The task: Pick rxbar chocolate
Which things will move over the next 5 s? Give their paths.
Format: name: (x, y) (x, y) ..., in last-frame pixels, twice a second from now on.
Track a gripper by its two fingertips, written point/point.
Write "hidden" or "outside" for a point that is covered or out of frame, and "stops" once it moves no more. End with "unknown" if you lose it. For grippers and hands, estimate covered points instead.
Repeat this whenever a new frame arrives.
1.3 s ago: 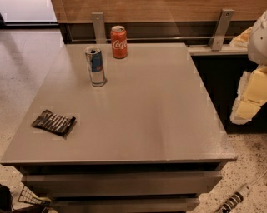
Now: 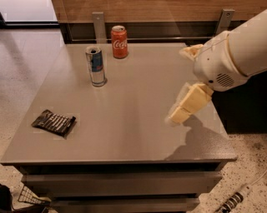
black chocolate RXBAR: (54, 123) (54, 123) (54, 123) (54, 123) (54, 123) (54, 123) (54, 123) (54, 123) (54, 123) (52, 123) (48, 125)
robot gripper: (168, 121)/(181, 52) (137, 121)/(156, 55) (123, 120)/(145, 54) (113, 121)/(136, 57) (94, 129)/(118, 68) (76, 136)/(101, 79) (60, 142)/(89, 87) (46, 148)/(78, 93) (36, 148)/(66, 101) (37, 140)/(56, 110) (38, 136)/(51, 114)

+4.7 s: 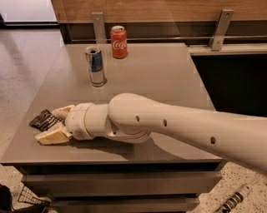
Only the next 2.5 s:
black chocolate RXBAR: (51, 124) (47, 125) (46, 126) (46, 119) (44, 107) (41, 98)
robot gripper: (37, 138)/(53, 112) (38, 135)/(50, 115) (38, 134)/(49, 116) (40, 126)/(49, 109) (38, 115)/(47, 96) (35, 107)/(44, 86)

